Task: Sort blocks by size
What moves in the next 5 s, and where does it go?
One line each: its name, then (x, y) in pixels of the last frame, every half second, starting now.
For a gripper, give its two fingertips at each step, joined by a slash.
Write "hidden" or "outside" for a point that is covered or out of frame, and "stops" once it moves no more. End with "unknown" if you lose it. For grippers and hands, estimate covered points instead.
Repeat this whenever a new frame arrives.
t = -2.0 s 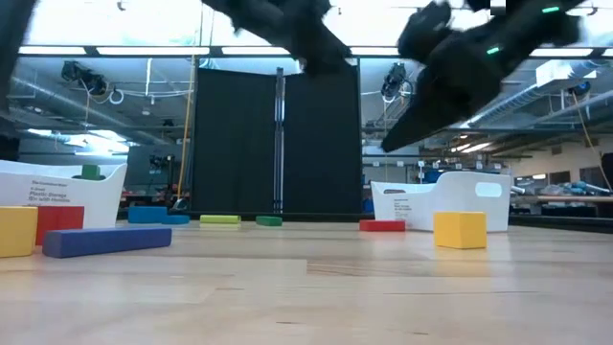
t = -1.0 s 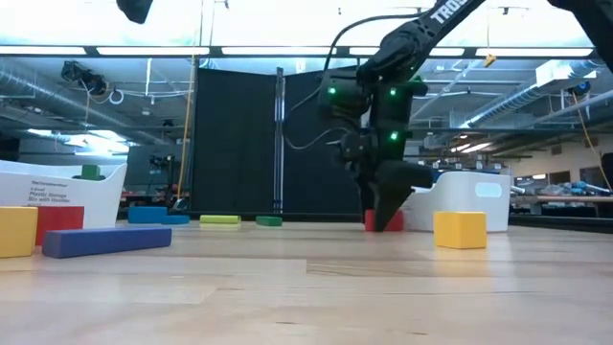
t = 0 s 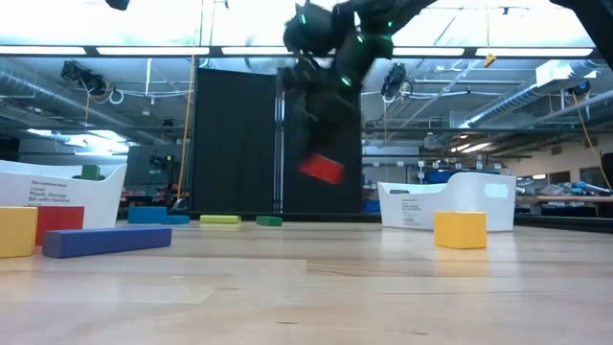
flat green block: (269, 220) (269, 220) (269, 220) (269, 220) (269, 220) (269, 220) (273, 220) (277, 220) (184, 190) (68, 151) hidden
robot's left gripper: outside outside outside (159, 17)/outside (213, 121)/(219, 117) (262, 184)/(255, 186) (277, 211)/(259, 218) (277, 223)/(272, 225) (269, 133)/(266, 132) (76, 119)/(68, 115) (9, 140)/outside
robot's right gripper: (295, 169)/(294, 168) (114, 44)/(121, 50) (32, 72)/(58, 93) (99, 65)/(123, 80) (286, 42)/(299, 51) (342, 21)/(350, 31) (354, 3)/(362, 10) outside (363, 13)/(366, 18) (387, 134)/(376, 137) (475, 211)/(438, 210)

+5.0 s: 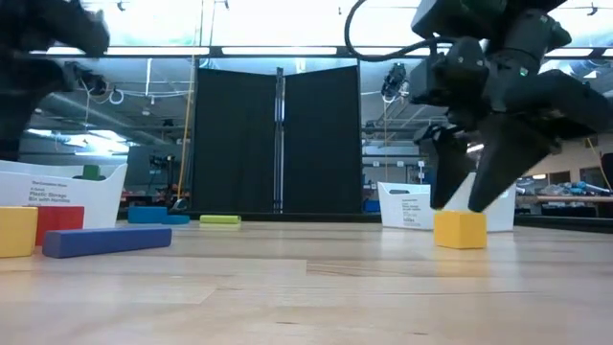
yellow cube: (460, 230) (426, 231) (407, 231) (396, 213) (418, 143) hidden hidden hidden hidden hidden hidden
yellow cube: (14, 232) (14, 232) (14, 232) (14, 232) (14, 232) (14, 232) (70, 198) (140, 156) (195, 122) hidden hidden
long indigo block: (107, 241) (107, 241) (107, 241) (107, 241) (107, 241) (107, 241) (115, 242) (125, 242) (132, 242) stops
robot's left gripper: (9, 140)/outside (46, 144)/outside (69, 136)/(1, 101) (59, 137)/outside (39, 167)/outside (38, 169)/outside (47, 236)/outside (63, 248)/(14, 258) (240, 129)/(230, 129) (385, 132)/(391, 128) (434, 159)/(444, 155)
robot's right gripper: (475, 211)/(438, 210) (477, 246)/(437, 240) (436, 250)/(399, 241) (404, 247)/(388, 238) (412, 124)/(409, 121) (426, 159)/(430, 153) (416, 140)/(418, 140) (409, 91)/(411, 94) (420, 49)/(422, 54) outside/(425, 3) outside

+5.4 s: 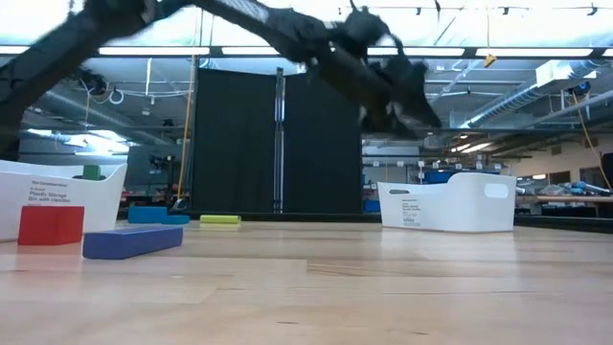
long indigo block: (132, 242) (132, 242) (132, 242) (132, 242) (129, 242) (118, 199) (83, 114) (53, 84) hidden hidden hidden
robot's left gripper: (420, 136)/(443, 124) (316, 55)/(323, 43) (217, 32)/(217, 11) (195, 13)/outside (190, 7)/outside (190, 8)/outside outside outside (174, 28)/(175, 9) (176, 38)/(176, 20) (169, 92)/(176, 83)
robot's right gripper: outside outside/(367, 10) (289, 83)/(297, 98) (177, 159)/(175, 160) (146, 251)/(123, 232) (154, 270)/(144, 265) (53, 68)/(62, 70) (18, 84)/(44, 96) (82, 86)/(106, 101) (98, 104)/(130, 116) (115, 117)/(161, 122)

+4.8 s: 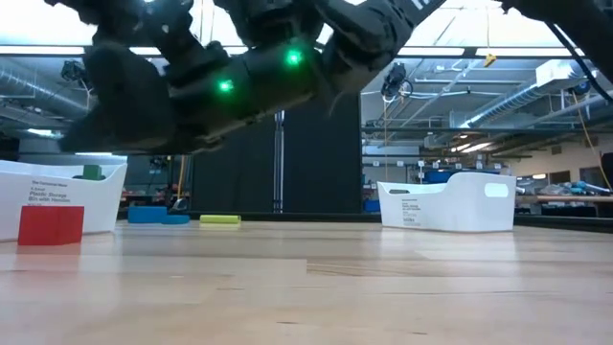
thick blue block: (147, 215) (147, 215) (148, 214) (148, 213) (149, 212) (114, 173) (43, 98) hidden hidden hidden hidden
red cube: (52, 225) (52, 225) (52, 225) (52, 225) (52, 225) (52, 225) (50, 225) (43, 225) (36, 225) (40, 225) hidden
robot's left gripper: (172, 47)/(173, 30) (168, 140)/(177, 138) (151, 184)/(161, 185) (145, 192)/(158, 195) (137, 219)/(149, 223) (144, 187)/(149, 188) (26, 117)/(20, 106) outside (52, 154)/(10, 123) (169, 47)/(162, 17) (204, 27)/outside
robot's right gripper: (61, 143)/(115, 149) (224, 97)/(256, 107) (266, 84)/(293, 94) (264, 82)/(289, 90) (264, 75)/(288, 84) (264, 73)/(287, 82) (200, 62)/(225, 81) (42, 153)/(101, 161) (28, 201)/(89, 203) (15, 212)/(74, 213) (28, 233)/(62, 231)

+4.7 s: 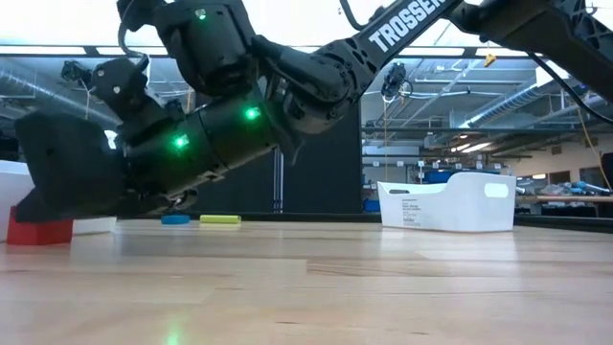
red cube: (40, 225) hidden hidden hidden (428, 161) hidden hidden hidden hidden hidden hidden
flat blue block: (175, 219) (175, 219) (175, 219) (175, 219) (175, 219) (174, 219) (175, 209) (155, 160) (99, 123) (57, 157) hidden
robot's left gripper: (190, 33)/(189, 3) (205, 27)/outside (210, 47)/(217, 22) (214, 120)/(223, 111) (171, 185)/(185, 187) (168, 207)/(191, 209) (173, 227)/(182, 228) (165, 157)/(171, 157) (96, 115)/(100, 111) (62, 168)/(66, 163) (65, 160)/(65, 154)
robot's right gripper: (21, 210)/(72, 211) outside/(25, 242) (35, 232)/(62, 223) (280, 169)/(290, 163) (419, 154)/(431, 151) (389, 142)/(410, 142) (286, 160)/(308, 161) (225, 186)/(243, 187) (219, 178)/(232, 178) (213, 170)/(229, 173) (212, 160)/(228, 164)

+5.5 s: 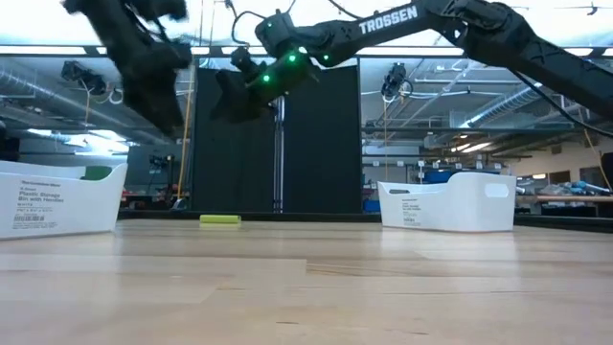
long lime block: (220, 219) (220, 219) (220, 219) (171, 192) (109, 157) (47, 123) hidden hidden hidden hidden hidden
robot's left gripper: (171, 133)/(180, 125) (216, 169)/(221, 168) (232, 206)/(229, 209) (223, 222)/(221, 224) (241, 159)/(241, 157) (72, 101)/(63, 94) (82, 147)/(57, 134) (159, 70)/(158, 70) (146, 90)/(146, 90) (123, 61)/(123, 61) (141, 68)/(138, 66)
robot's right gripper: (206, 115)/(223, 120) (275, 85)/(292, 92) (343, 57)/(358, 64) (365, 32)/(379, 38) (373, 34)/(387, 40) (381, 62)/(392, 69) (413, 92)/(415, 98) (483, 107)/(483, 107) (512, 84)/(512, 84) (517, 87)/(510, 93) (516, 83)/(509, 89)

